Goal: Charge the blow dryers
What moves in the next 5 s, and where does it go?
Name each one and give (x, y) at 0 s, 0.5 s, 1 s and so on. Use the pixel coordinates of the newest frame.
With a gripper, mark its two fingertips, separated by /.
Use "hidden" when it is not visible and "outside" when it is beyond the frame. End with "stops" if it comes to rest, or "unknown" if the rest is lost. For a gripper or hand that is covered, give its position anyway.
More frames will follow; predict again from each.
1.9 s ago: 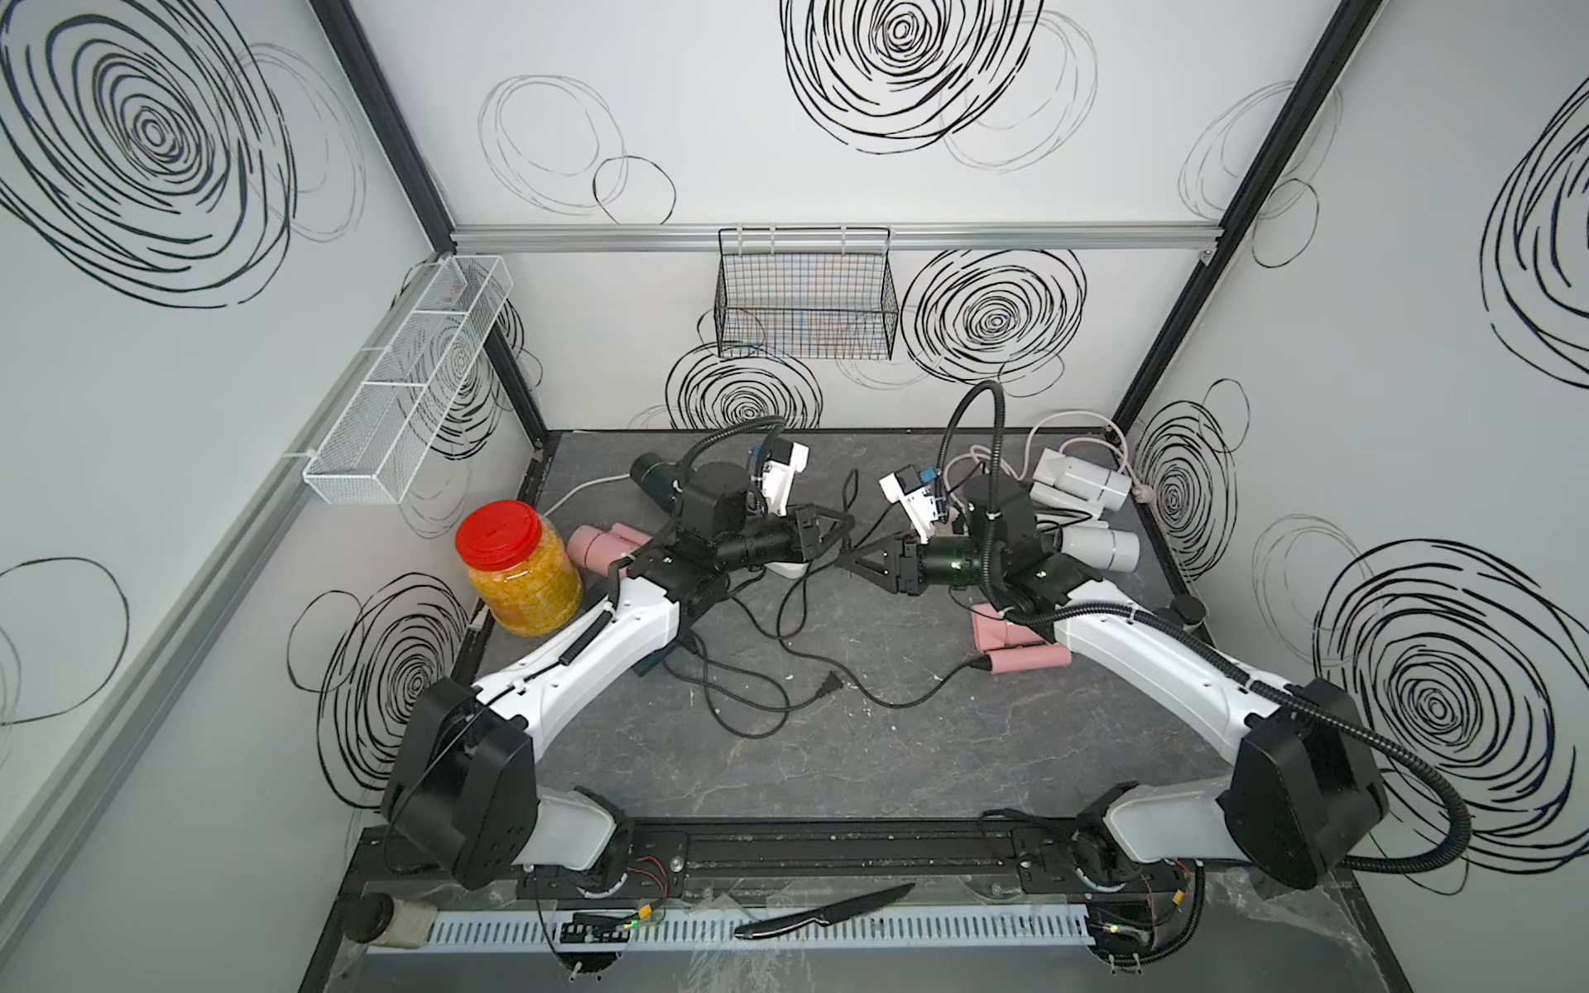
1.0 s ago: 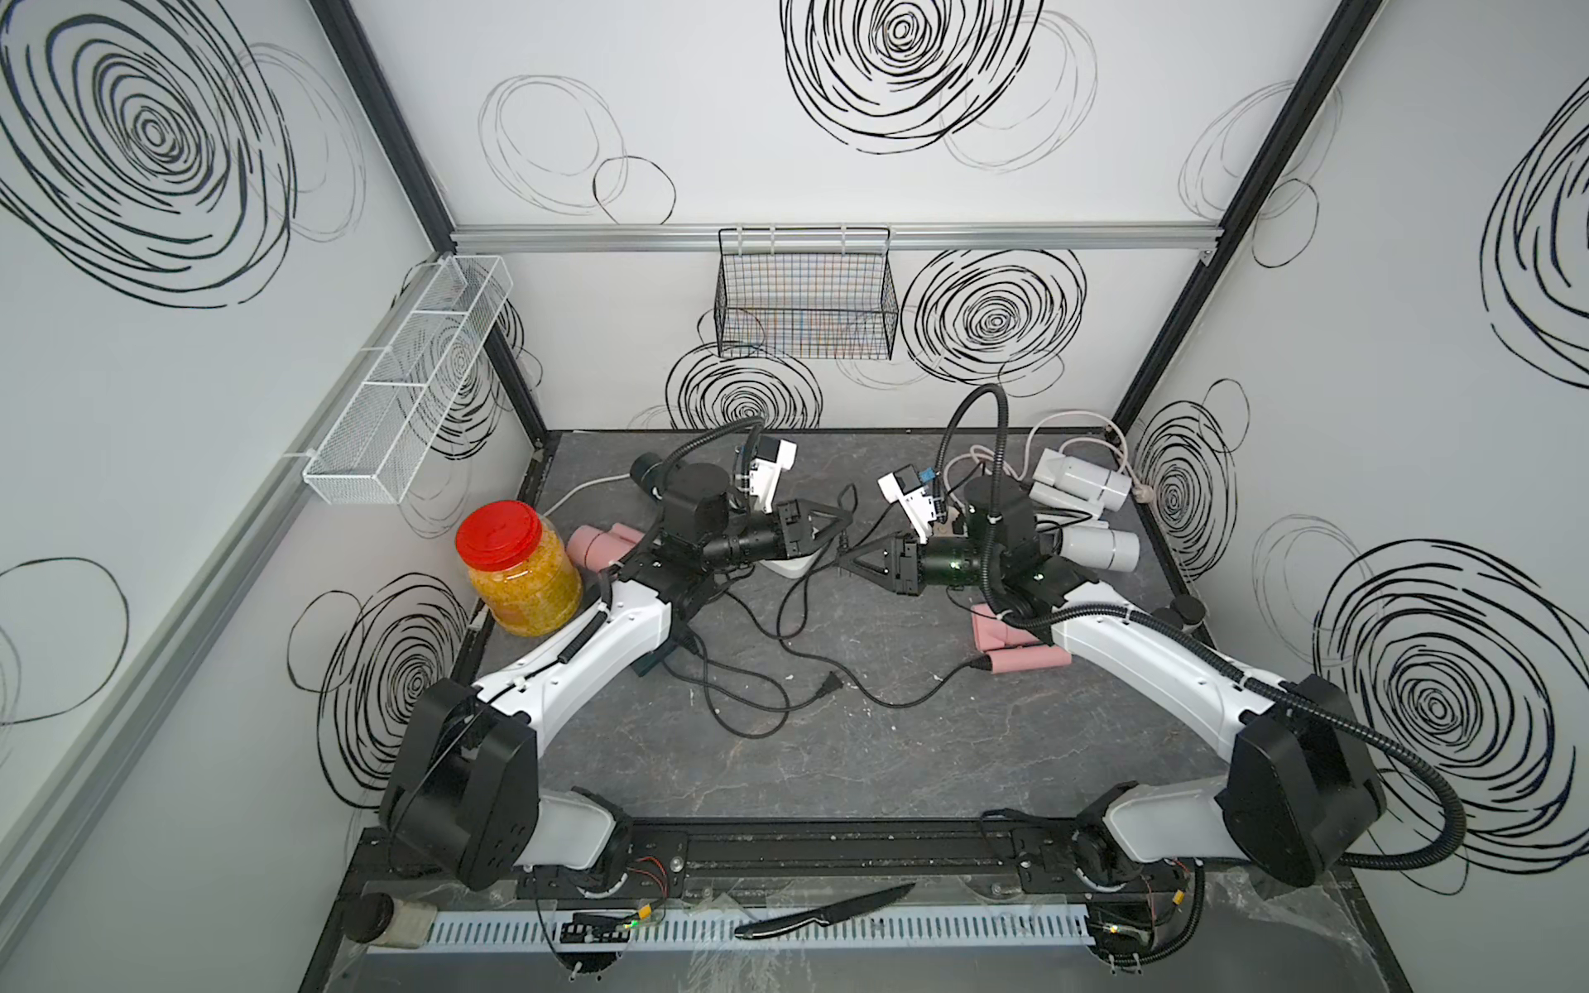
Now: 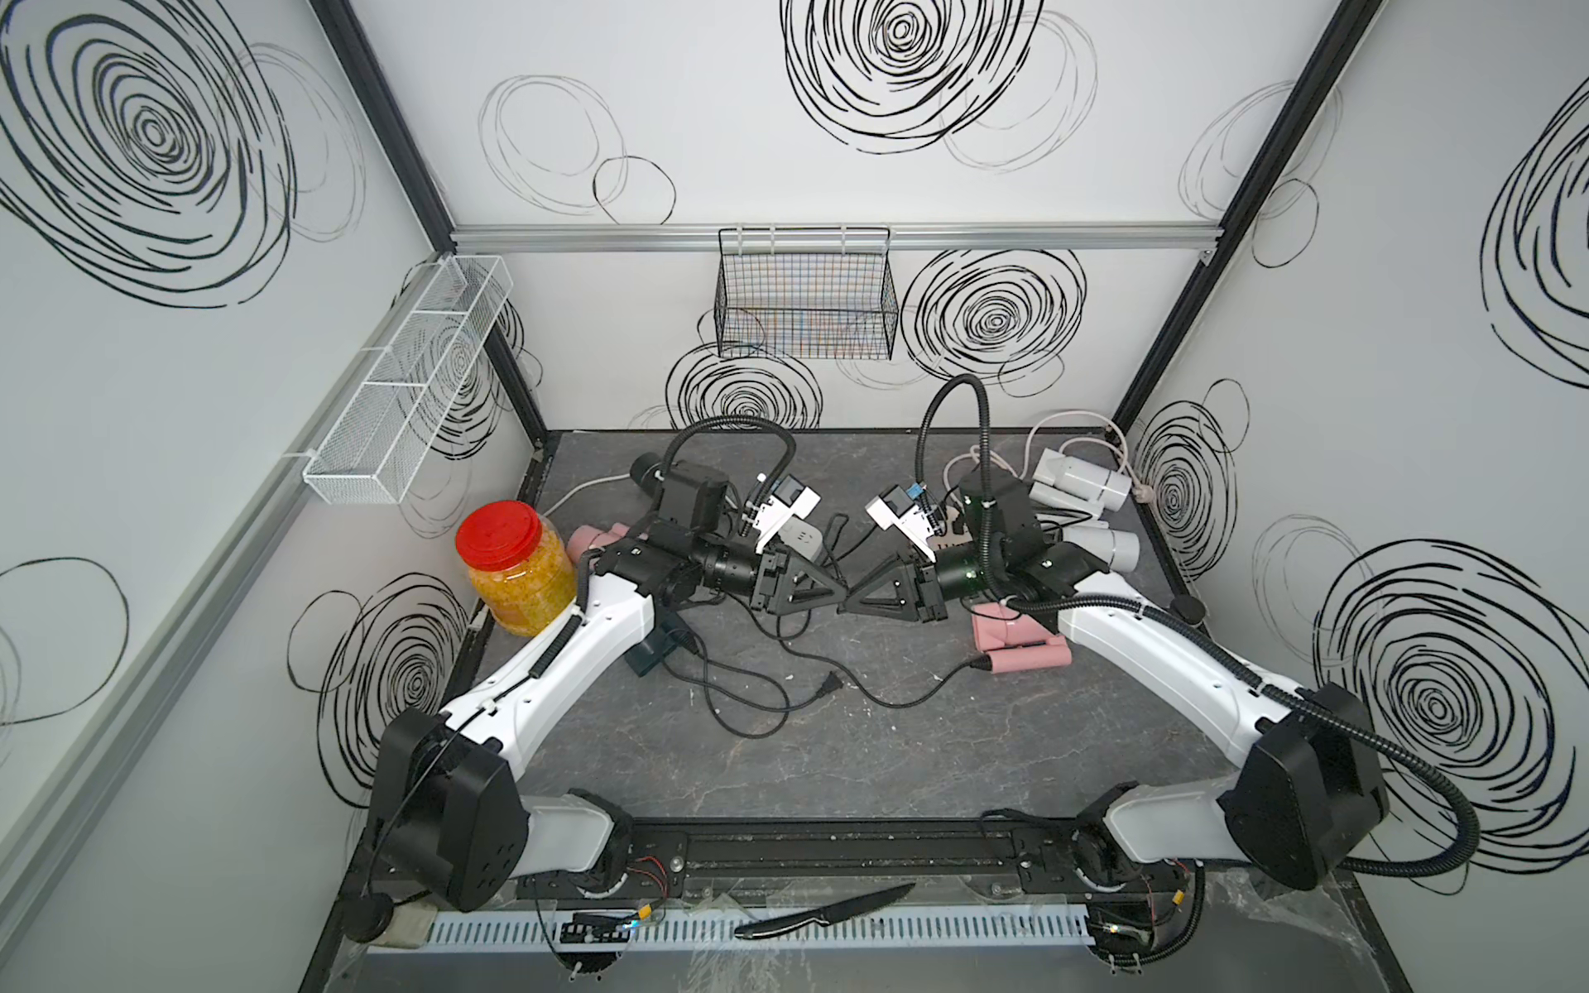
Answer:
black plug: (822, 583) (821, 587) (805, 575) (734, 498) (618, 421) (597, 356) (725, 381) (786, 488) (802, 528) stops
robot's left gripper: (839, 587)/(845, 595) (847, 596)/(849, 602) (847, 601)/(848, 605) (742, 478)/(747, 478) (551, 397)/(559, 394) (579, 301)/(588, 298) (730, 362)/(739, 363) (796, 478)/(804, 481) (803, 507)/(811, 509) stops
robot's right gripper: (846, 606)/(845, 601) (843, 612)/(843, 608) (845, 616)/(844, 611) (860, 600)/(868, 582) (867, 584)/(883, 566) (868, 582)/(887, 567) (870, 591)/(890, 578) (873, 589)/(894, 577) stops

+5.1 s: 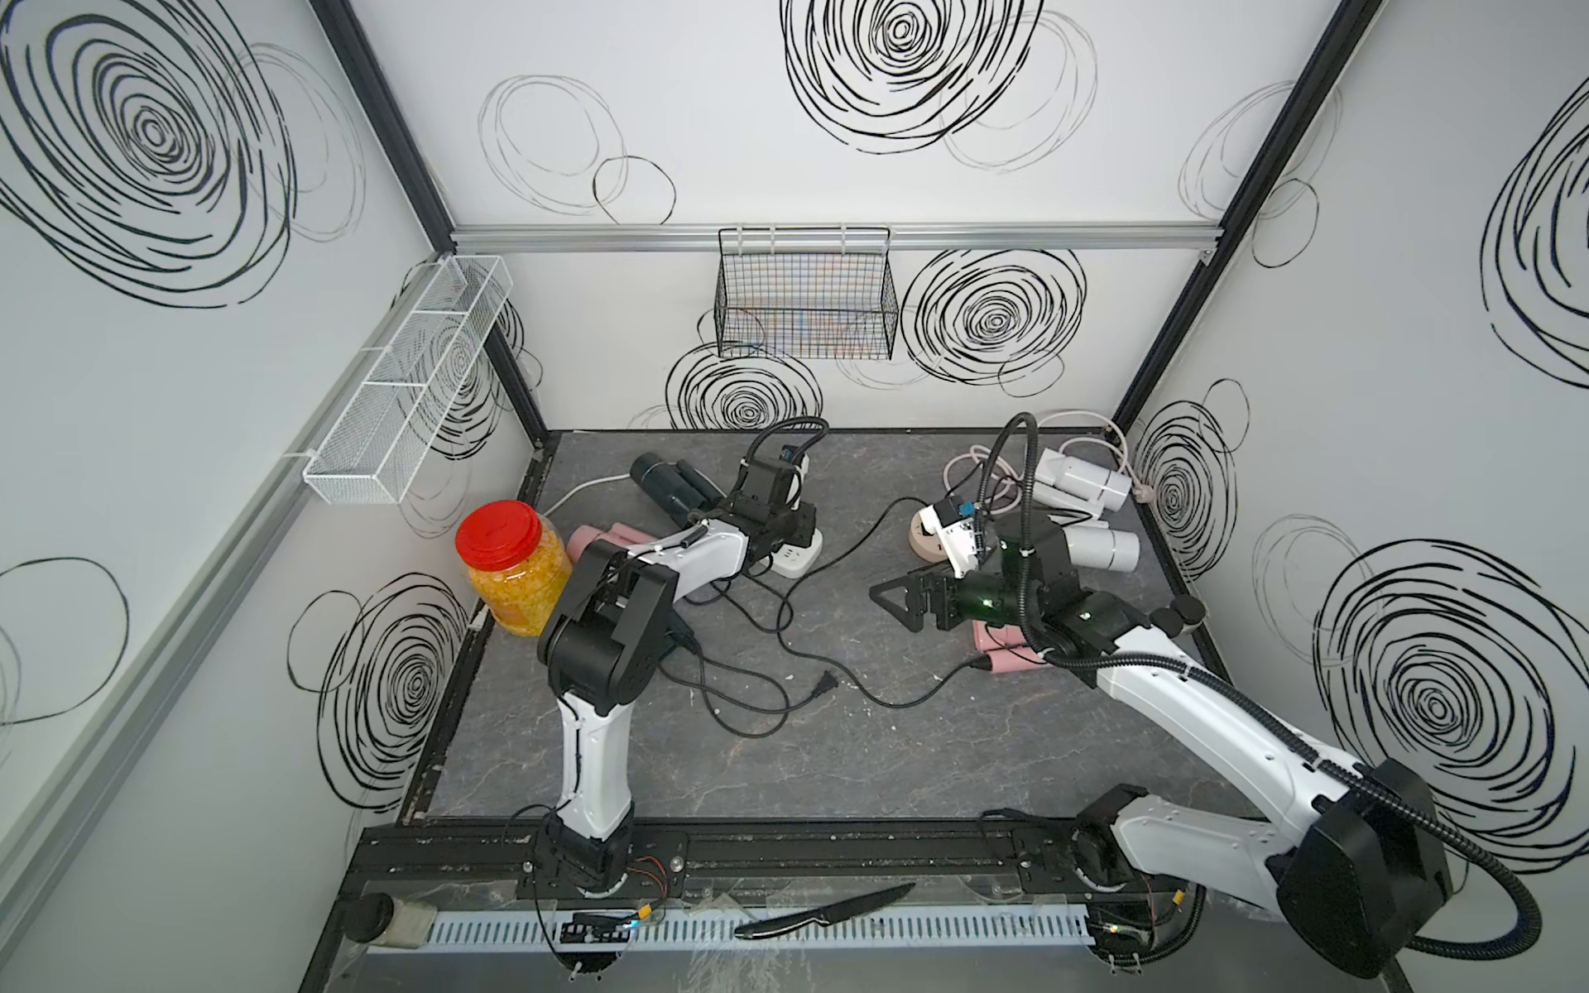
white power strip: (790, 546) (790, 546) (790, 546) (789, 546) (787, 546) (788, 546) (791, 544) (792, 543) (796, 533) (804, 516) (799, 515)
black plug: (802, 531) (802, 531) (802, 531) (801, 531) (799, 531) (801, 531) (803, 529) (804, 528) (808, 518) (814, 501) (811, 500)

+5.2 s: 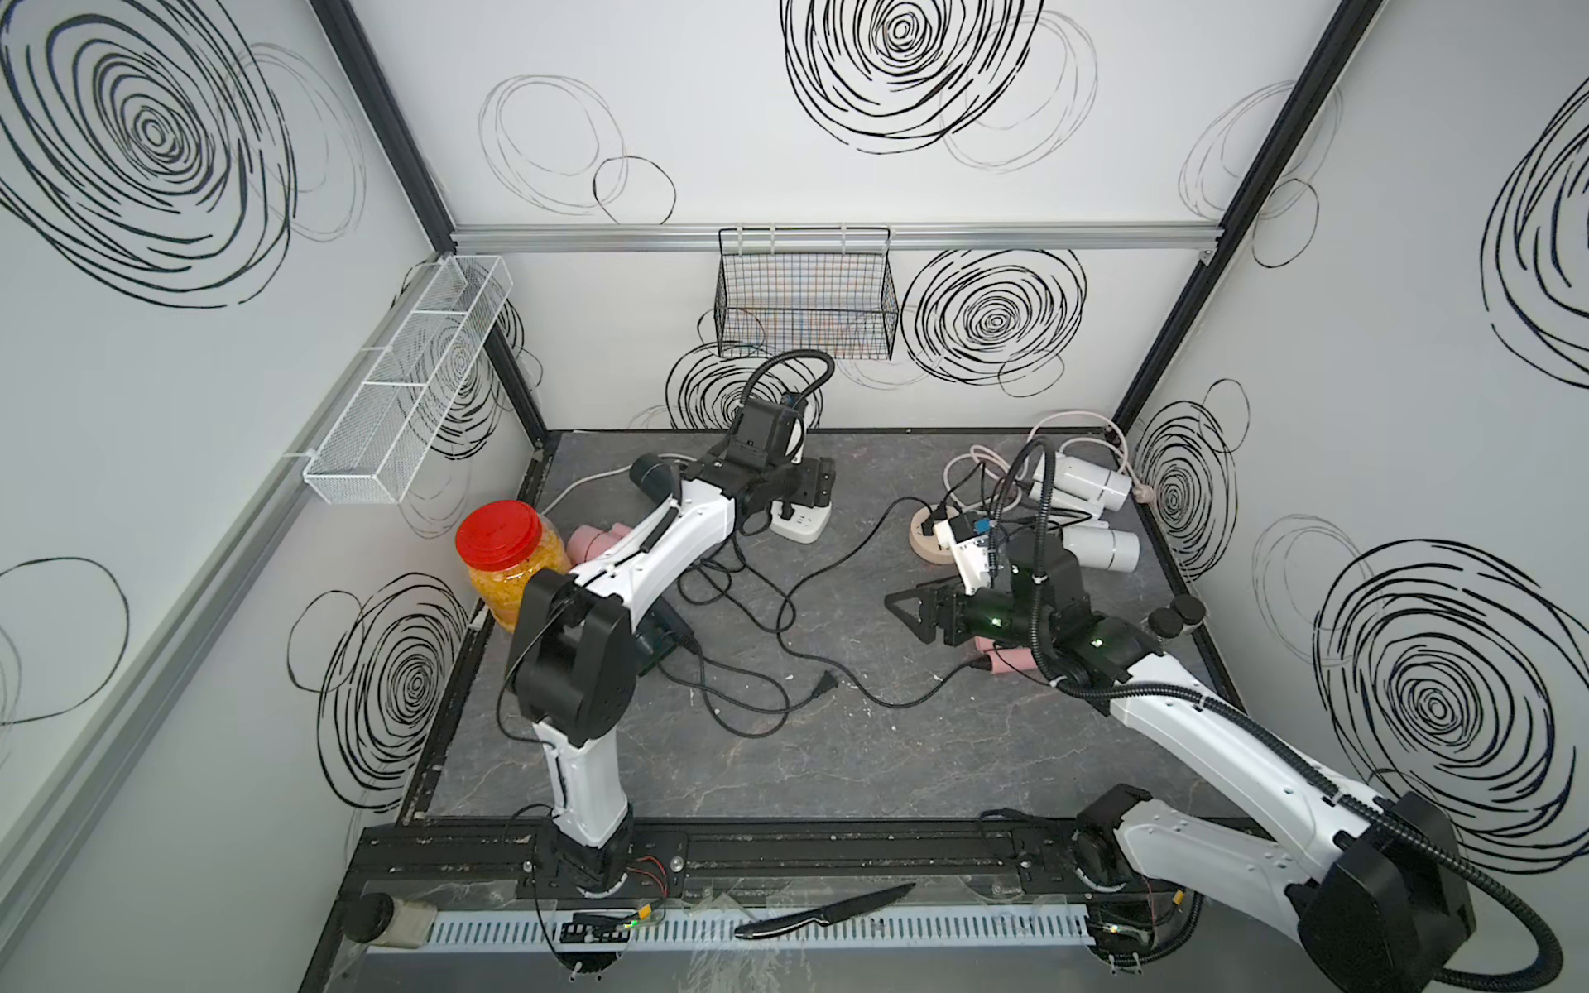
black plug: (827, 685) (827, 685) (819, 683) (812, 676) (806, 671) (799, 675) (802, 678) (810, 643) (818, 606) (822, 590) (822, 588)
dark green blow dryer: (638, 628) (638, 628) (636, 638) (618, 646) (601, 655) (591, 665) stops
robot's left gripper: (787, 471)/(835, 479) (651, 582)/(711, 568) (632, 607)/(686, 583) (626, 639)/(681, 613) (684, 622)/(729, 609) (708, 690)/(748, 677) (738, 697)/(769, 688) (798, 685)/(823, 688) (808, 643)/(830, 643) (819, 609)/(828, 606) (816, 603)/(822, 599)
robot's right gripper: (885, 602)/(916, 591) (830, 672)/(854, 675) (810, 682)/(833, 688) (807, 678)/(828, 682) (805, 653)/(829, 651) (793, 672)/(821, 670) (799, 667)/(818, 668) (817, 568)/(829, 573) stops

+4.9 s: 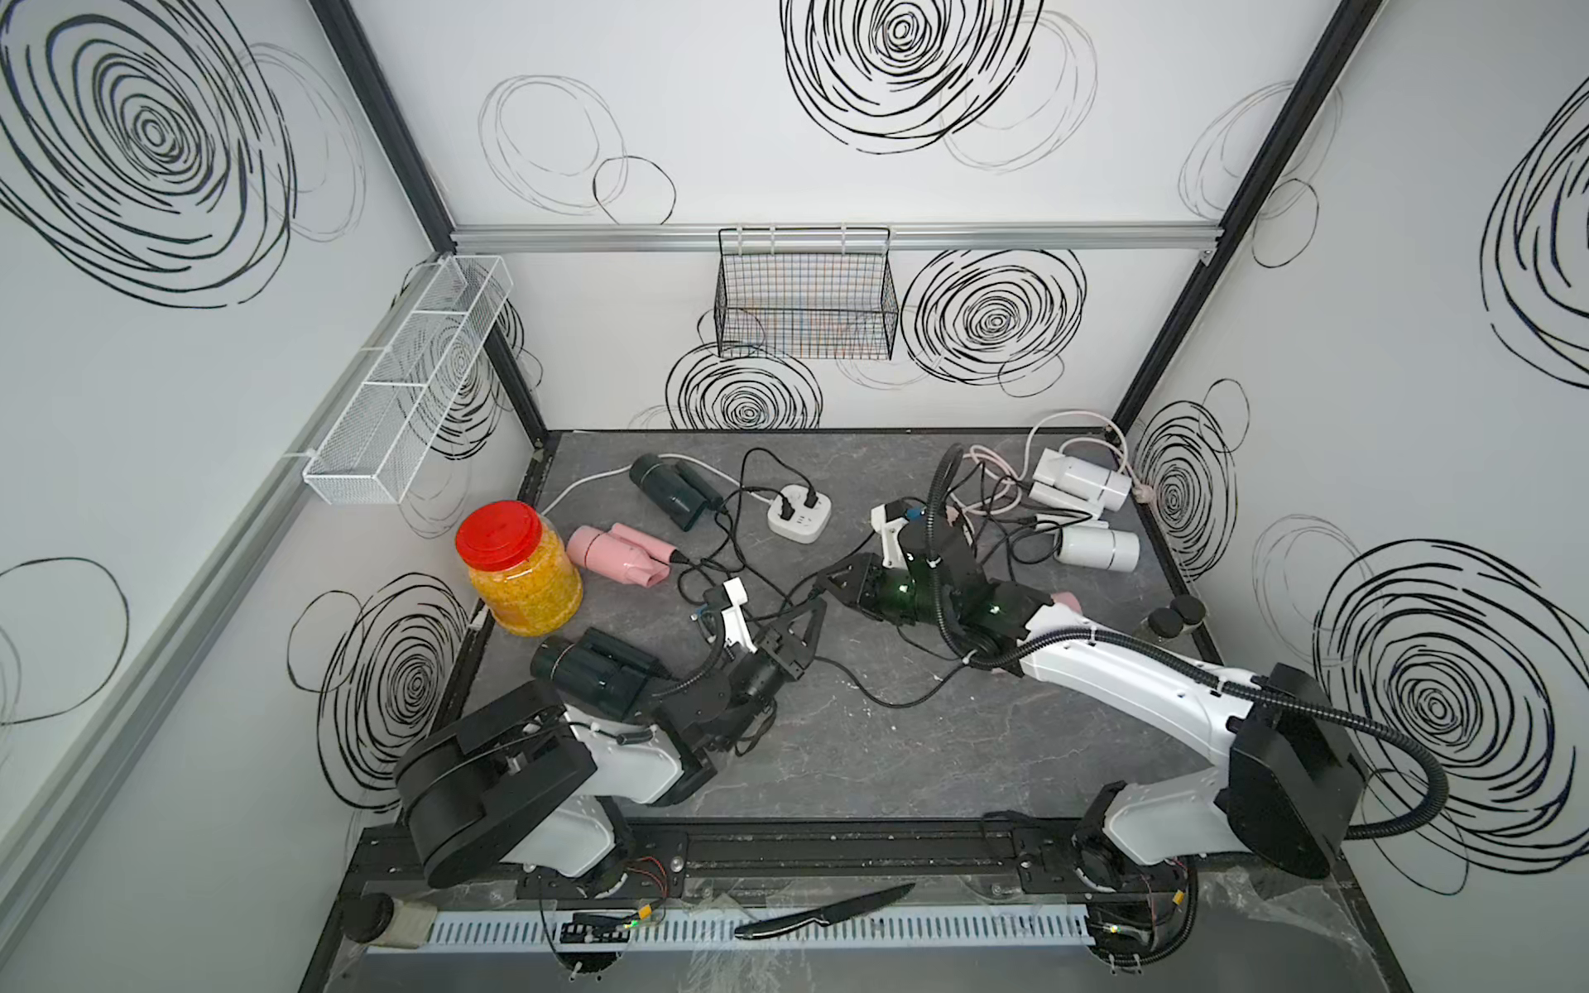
black plug: (822, 588) (821, 589) (820, 591) (807, 582) (786, 542) (783, 508) (790, 507) (792, 509) (792, 511) (791, 512) (782, 529)
robot's left gripper: (816, 603)/(822, 600) (811, 598)/(818, 593) (811, 595)/(818, 592) (806, 590)/(809, 588) (757, 534)/(762, 532) (774, 503)/(781, 503) (804, 490)/(812, 492) (796, 505)/(802, 507) (796, 509)/(803, 511) (797, 511)/(804, 513) (785, 525)/(792, 528)
robot's right gripper: (819, 577)/(830, 583) (820, 577)/(830, 583) (819, 584)/(828, 590) (821, 586)/(838, 598) (854, 572)/(883, 588) (867, 585)/(910, 598) (878, 584)/(922, 596) (887, 587)/(930, 600) (886, 596)/(929, 607) stops

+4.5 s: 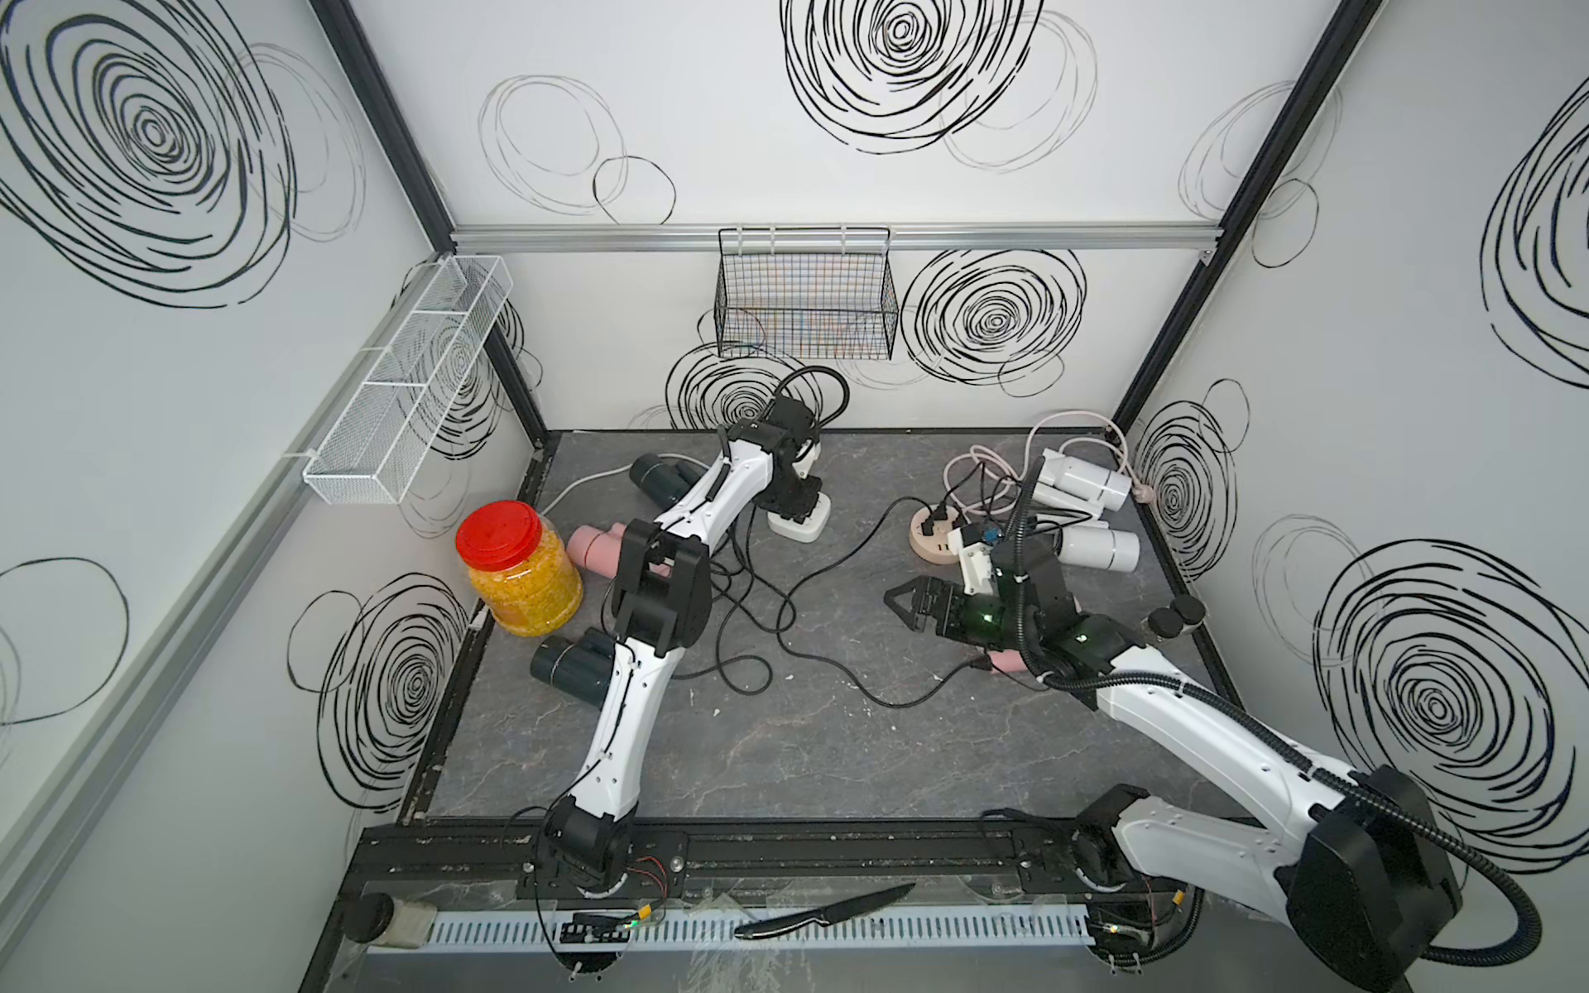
white power strip: (797, 514) (787, 530) (779, 544) (775, 544) (772, 544) (772, 544) (772, 531) stops
black plug: (809, 499) (800, 514) (791, 526) (788, 526) (785, 526) (785, 526) (785, 514) stops
black plug: (792, 511) (782, 528) (774, 541) (772, 543) (770, 544) (770, 544) (770, 531) stops
robot's left gripper: (797, 511)/(804, 513) (787, 523)/(794, 525) (777, 542)/(783, 545) (777, 542)/(784, 545) (770, 541)/(777, 544) (767, 541)/(774, 543) (767, 527)/(778, 531) (741, 528)/(792, 541) (723, 542)/(782, 555) (609, 580)/(676, 570) (585, 599)/(648, 588)
robot's right gripper: (886, 598)/(930, 609) (887, 602)/(930, 614) (886, 602)/(929, 615) (885, 603)/(927, 616) (876, 603)/(916, 613) (875, 601)/(912, 607) (880, 598)/(920, 602) (904, 580)/(949, 579) (951, 559)/(1009, 563) (1053, 553)/(1115, 581) (1056, 561)/(1121, 582)

